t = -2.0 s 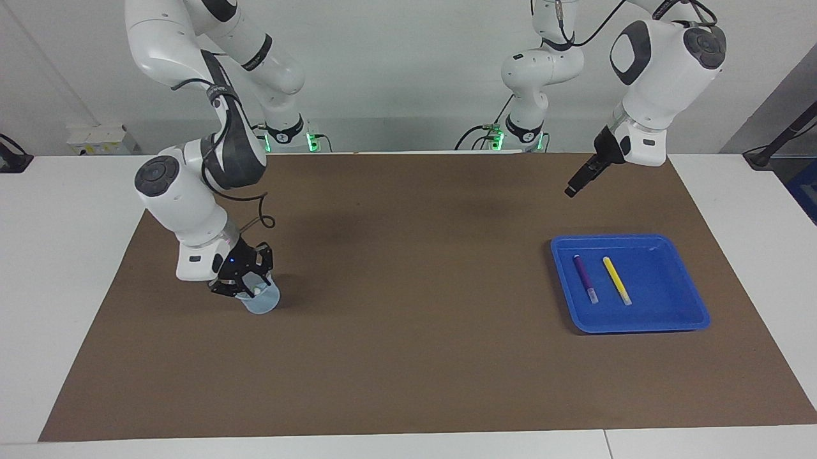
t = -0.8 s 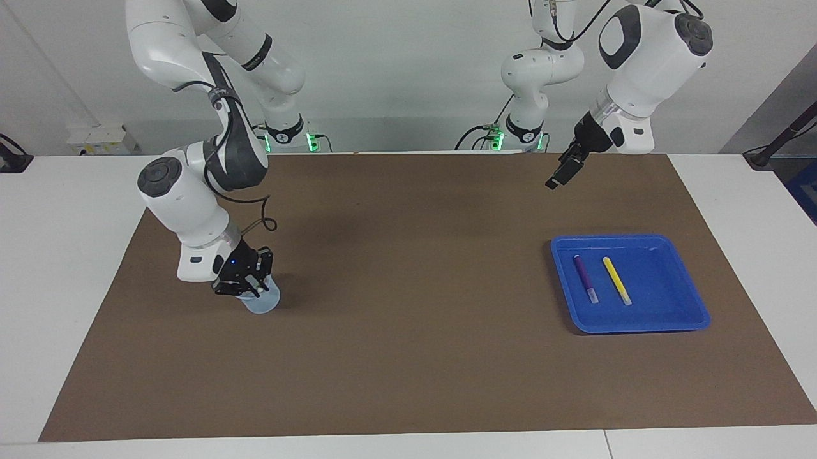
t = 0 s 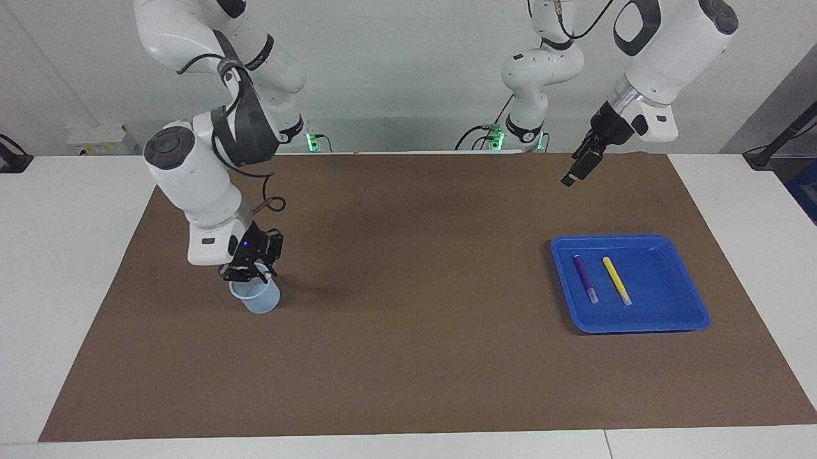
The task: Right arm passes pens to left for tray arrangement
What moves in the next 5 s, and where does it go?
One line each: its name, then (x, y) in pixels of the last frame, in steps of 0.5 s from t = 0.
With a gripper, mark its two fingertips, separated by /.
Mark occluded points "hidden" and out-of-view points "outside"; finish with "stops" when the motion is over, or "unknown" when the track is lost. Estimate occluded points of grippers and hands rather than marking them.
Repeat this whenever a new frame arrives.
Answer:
green pen: hidden hidden hidden hidden hidden (461, 186) (485, 176) (496, 171) (498, 171) (500, 171) (505, 172)
robot's left gripper: (568, 183)/(577, 159) (564, 182)/(574, 159) (556, 180)/(556, 154) (552, 181)/(551, 155) (552, 181)/(549, 155) (548, 183)/(534, 155) (527, 184)/(507, 153) (525, 185)/(507, 158) (510, 182)/(499, 166) (509, 181)/(504, 174) (509, 181)/(504, 174)
robot's right gripper: (268, 279)/(275, 274) (271, 268)/(278, 263) (314, 249)/(320, 244) (360, 232)/(367, 227) (410, 211)/(417, 208) (446, 198)/(454, 195) (485, 180)/(493, 178) (487, 178)/(495, 176) (488, 178)/(496, 176) (489, 177)/(496, 175) (471, 181)/(497, 175)

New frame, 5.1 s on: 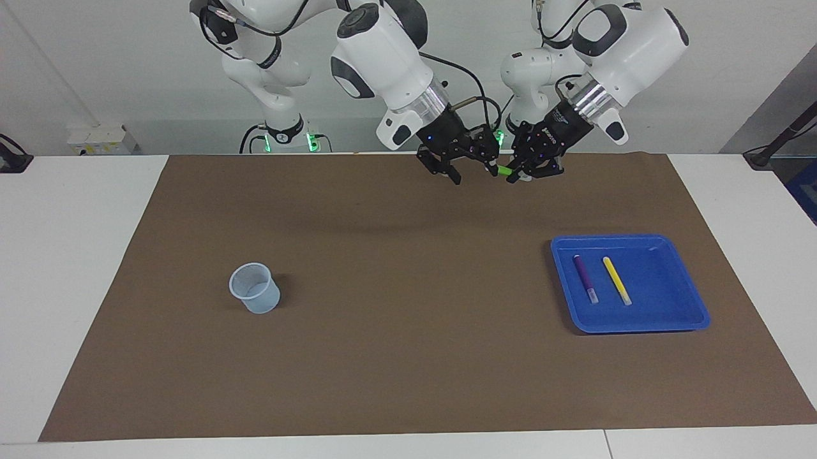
green pen: (507, 172) (520, 171) (533, 169) (558, 170) (586, 186) (611, 219) (634, 246) (645, 266) (647, 274) stops
robot's left gripper: (511, 182)/(507, 175) (522, 180)/(521, 175) (528, 176)/(530, 172) (552, 177)/(557, 174) (584, 188)/(591, 187) (605, 225)/(613, 224) (630, 249)/(637, 248) (643, 270)/(650, 269) (644, 277)/(651, 276) stops
robot's right gripper: (460, 182)/(494, 174) (409, 184)/(450, 172) (361, 193)/(402, 180) (303, 216)/(345, 202) (287, 214)/(329, 201) (259, 207)/(303, 191) (267, 198)/(309, 183) (262, 198)/(305, 183) (256, 202)/(299, 187) stops

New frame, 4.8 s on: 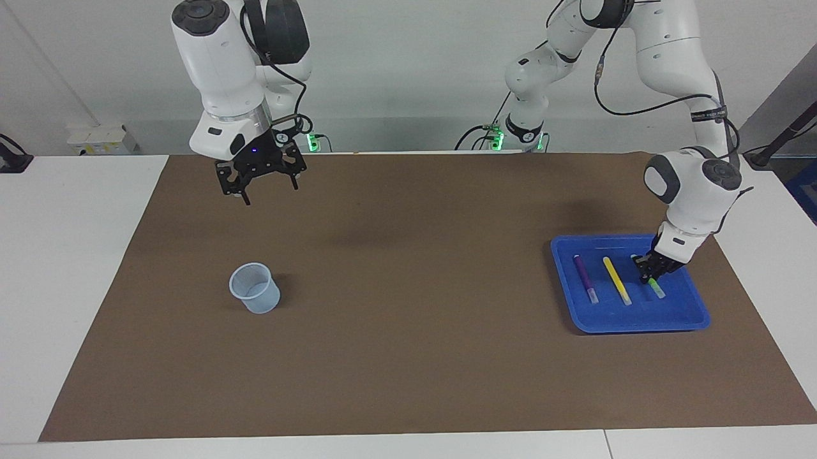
robot's left gripper: (646, 280)/(653, 279) (649, 283)/(655, 282) (648, 284)/(655, 283) (648, 285)/(657, 283) (647, 285)/(658, 283) (648, 286)/(666, 283) (648, 284)/(680, 277) (647, 271)/(680, 261) (662, 239)/(699, 227) (650, 198)/(689, 186) (615, 166)/(651, 161)
robot's right gripper: (249, 201)/(293, 187) (251, 201)/(295, 186) (233, 196)/(278, 183) (227, 187)/(273, 175) (227, 187)/(273, 175) (233, 187)/(278, 174) (230, 186)/(276, 176) (216, 186)/(262, 177) (177, 184)/(224, 180) stops

